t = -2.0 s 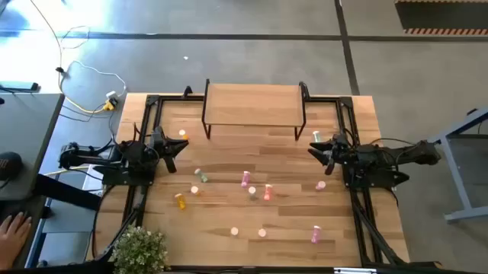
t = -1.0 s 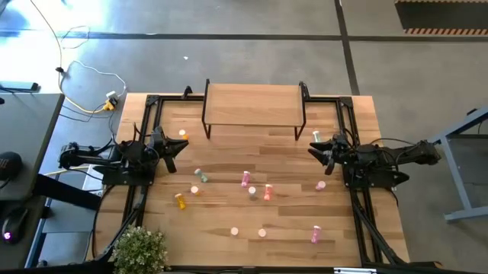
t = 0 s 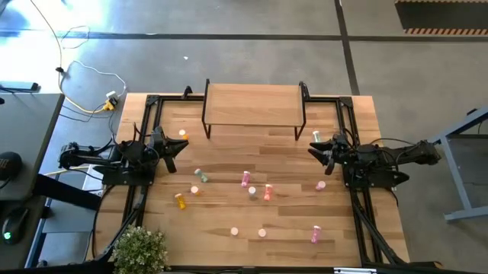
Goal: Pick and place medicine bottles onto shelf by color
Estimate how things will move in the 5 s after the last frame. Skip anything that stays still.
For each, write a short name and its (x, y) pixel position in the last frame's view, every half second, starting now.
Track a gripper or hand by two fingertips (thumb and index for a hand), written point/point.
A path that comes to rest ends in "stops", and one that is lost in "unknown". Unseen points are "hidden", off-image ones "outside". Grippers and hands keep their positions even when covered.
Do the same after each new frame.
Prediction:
robot's left gripper: (189, 142)/(189, 143) (189, 143)/(189, 144) (189, 144)/(190, 145) (185, 134)/(188, 139) (179, 126)/(183, 130) (173, 116)/(178, 122) (172, 121)/(178, 127) (178, 125)/(181, 133) (181, 131)/(182, 139) stops

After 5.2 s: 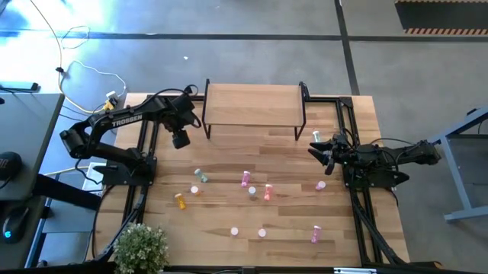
human hand: outside outside outside outside outside outside outside outside outside (165, 269)/(161, 260) (170, 267)/(170, 254)
robot's left gripper: (180, 128)/(183, 136) (180, 129)/(183, 136) (181, 129)/(184, 136) (182, 130)/(184, 135) (182, 130)/(184, 135) (179, 131)/(182, 134) (177, 130)/(180, 134) (176, 112)/(178, 117) (187, 79)/(190, 85) (214, 79)/(215, 85) (217, 87)/(218, 92)

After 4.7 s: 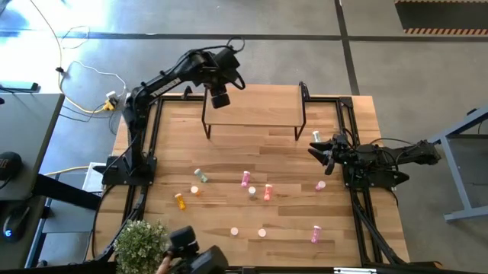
human hand: (170, 269)/(168, 256) (171, 266)/(172, 252) (169, 264)/(171, 250) (170, 264)/(172, 248) (171, 263)/(173, 246) (171, 263)/(172, 246) (172, 263)/(169, 248) outside outside outside outside
robot's left gripper: (218, 83)/(219, 89) (217, 88)/(218, 93) (215, 88)/(217, 93) (216, 88)/(218, 93) (218, 89)/(219, 94) (217, 87)/(219, 96) (216, 84)/(218, 95) (216, 78)/(220, 88) (227, 92)/(232, 103) (239, 125)/(242, 136) (236, 160)/(237, 171)
robot's right gripper: (308, 149)/(309, 144) (308, 149)/(309, 144) (308, 149)/(309, 144) (308, 149)/(309, 144) (308, 149)/(309, 144) (308, 149)/(309, 144) (308, 148)/(309, 144) (314, 140)/(314, 135) (322, 133)/(323, 127) (314, 148)/(317, 141) (289, 160)/(291, 152)

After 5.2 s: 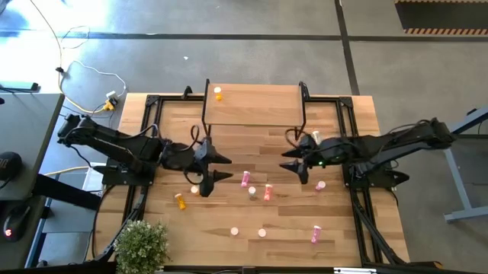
green bottle with white cap: (252, 193) (252, 193) (252, 193) (252, 193) (252, 193) (252, 192) (234, 178) (238, 122) (242, 102) (244, 95) (242, 96)
robot's left gripper: (232, 162)/(234, 174) (227, 180)/(226, 192) (219, 183)/(218, 195) (218, 182)/(218, 194) (219, 181)/(219, 193) (219, 181)/(219, 193) (217, 169)/(217, 182) (212, 144)/(214, 155) (210, 133)/(213, 144) (208, 123)/(213, 133) (208, 122)/(213, 132)
robot's right gripper: (279, 164)/(281, 155) (263, 182)/(265, 172) (252, 190)/(253, 180) (249, 195)/(250, 185) (250, 195)/(250, 187) (248, 193)/(249, 188) (231, 178)/(232, 173) (233, 122)/(234, 117) (243, 92)/(245, 88) (240, 98)/(242, 94) (240, 98)/(242, 93)

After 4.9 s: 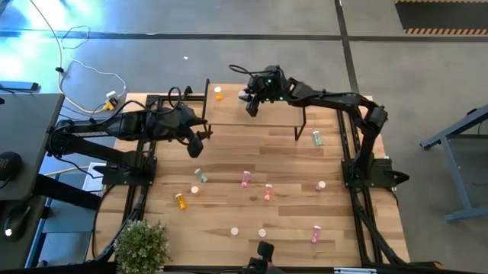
robot's left gripper: (208, 122)/(213, 132) (208, 122)/(213, 132) (208, 122)/(213, 133) (208, 125)/(212, 135) (207, 125)/(211, 136) (211, 147)/(213, 158) (215, 182)/(213, 195) (219, 207)/(215, 220) (227, 216)/(225, 228) (229, 223)/(227, 234) (233, 226)/(230, 237)
robot's right gripper: (239, 98)/(241, 93) (240, 98)/(242, 94) (240, 98)/(243, 92) (240, 97)/(243, 91) (242, 91)/(246, 86) (250, 94)/(254, 88) (257, 118)/(261, 112) (258, 124)/(261, 117) (266, 120)/(269, 113) stops

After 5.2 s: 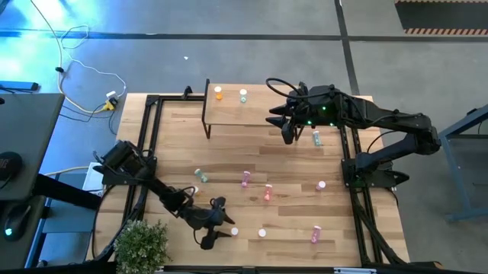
small bottle with white cap: (234, 231) (234, 231) (234, 231) (234, 232) (235, 230) (240, 206) (244, 188) (248, 175) (250, 166) stops
robot's left gripper: (235, 224)/(232, 236) (239, 229)/(237, 240) (238, 229)/(237, 238) (237, 234)/(236, 239) (238, 234)/(237, 240) (243, 211)/(242, 216) (250, 181)/(249, 186) (254, 170)/(254, 175) (257, 166)/(257, 172) stops
robot's right gripper: (267, 119)/(270, 112) (267, 119)/(270, 112) (267, 119)/(270, 112) (267, 120)/(270, 113) (266, 136)/(268, 128) (268, 150)/(269, 141) (258, 167)/(258, 156) (249, 168)/(249, 157) (249, 170)/(249, 159) stops

